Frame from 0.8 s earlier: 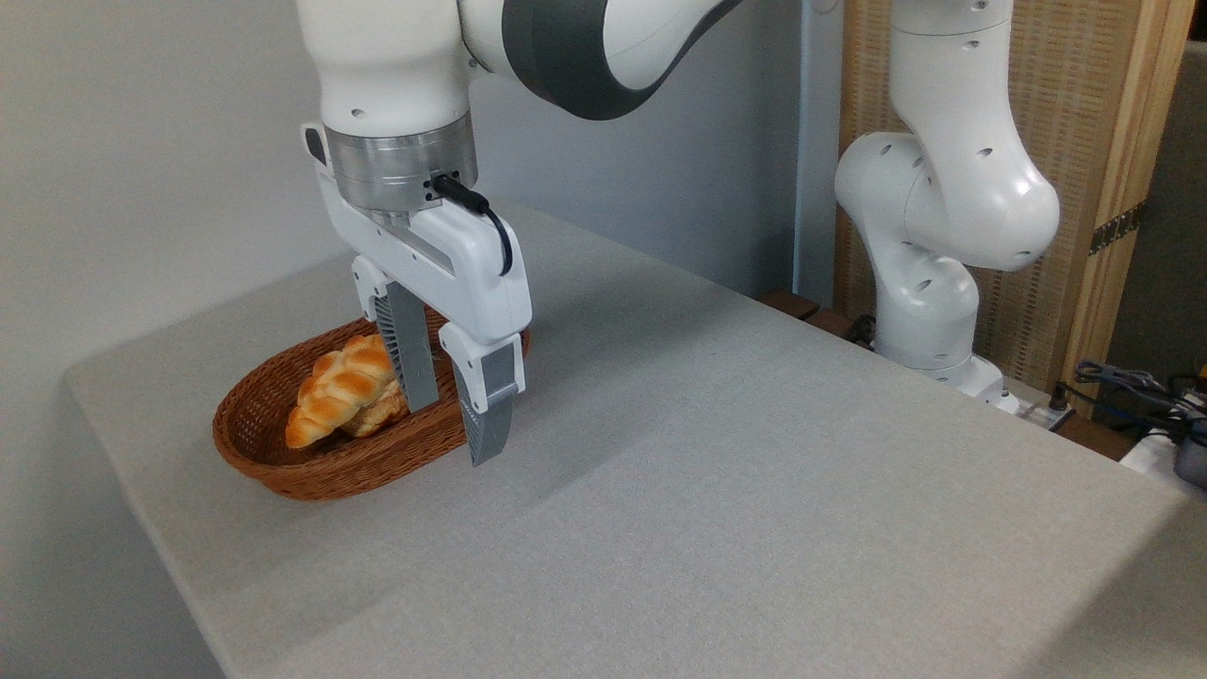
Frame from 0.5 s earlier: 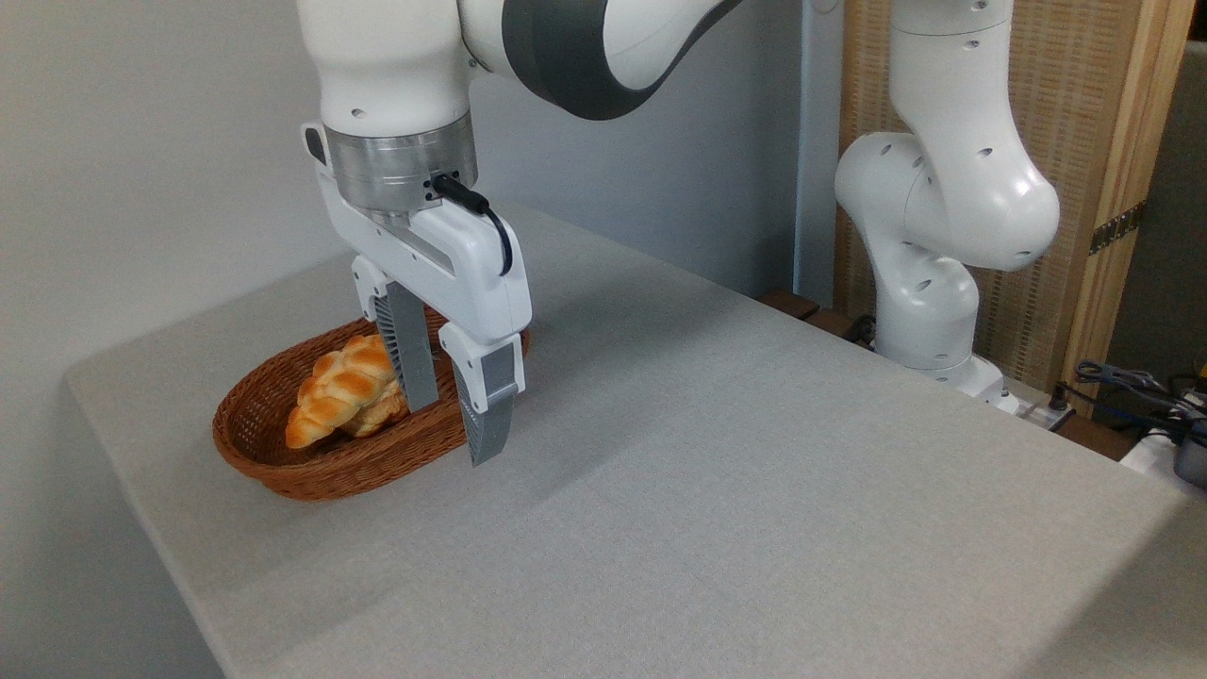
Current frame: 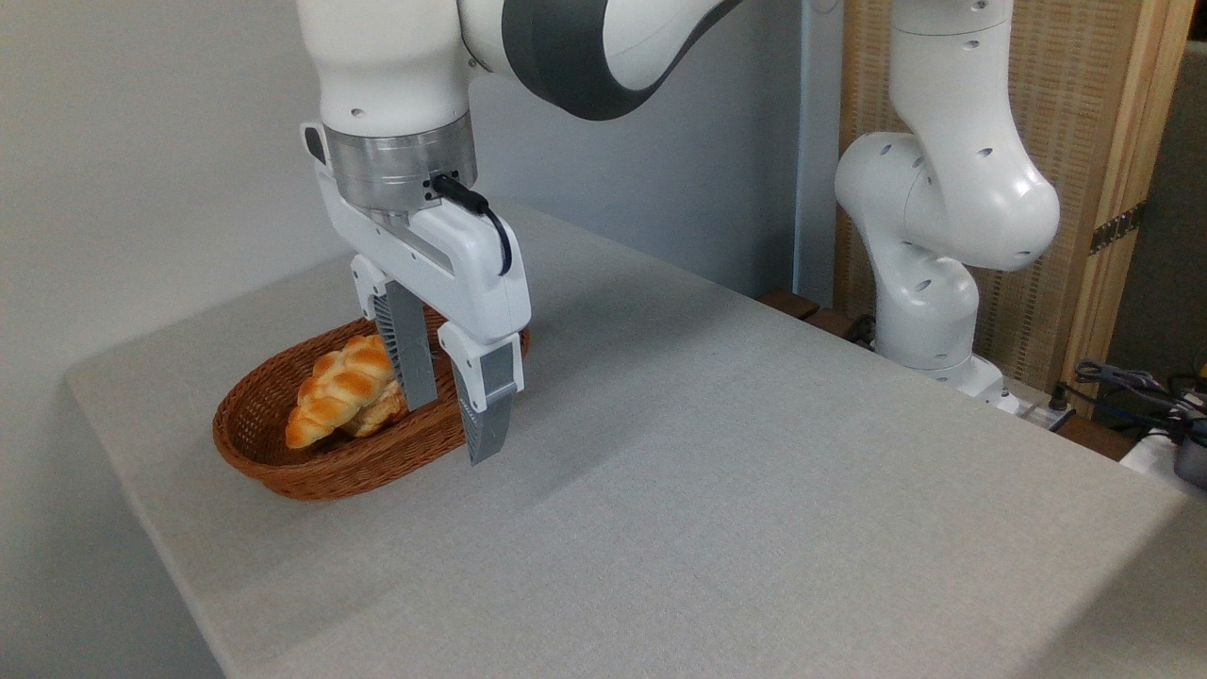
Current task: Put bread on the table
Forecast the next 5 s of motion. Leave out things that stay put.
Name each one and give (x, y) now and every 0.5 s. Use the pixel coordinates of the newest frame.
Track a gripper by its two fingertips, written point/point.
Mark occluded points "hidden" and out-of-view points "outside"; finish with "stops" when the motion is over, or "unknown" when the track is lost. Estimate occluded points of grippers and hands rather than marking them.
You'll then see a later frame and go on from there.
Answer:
braided bread loaf: (347, 385) (347, 385) (347, 385) (347, 385) (347, 384) (349, 384) (352, 386) (339, 381) (367, 396) (428, 428) (511, 522)
robot gripper: (422, 405)/(483, 458) (384, 378)/(451, 429) (347, 359)/(417, 407) (315, 352)/(379, 395) (306, 363)/(366, 401) (313, 374)/(367, 410) (317, 378)/(361, 409) (309, 371)/(341, 395) (336, 386)/(364, 407) (392, 419)/(421, 441) (470, 470)/(500, 494)

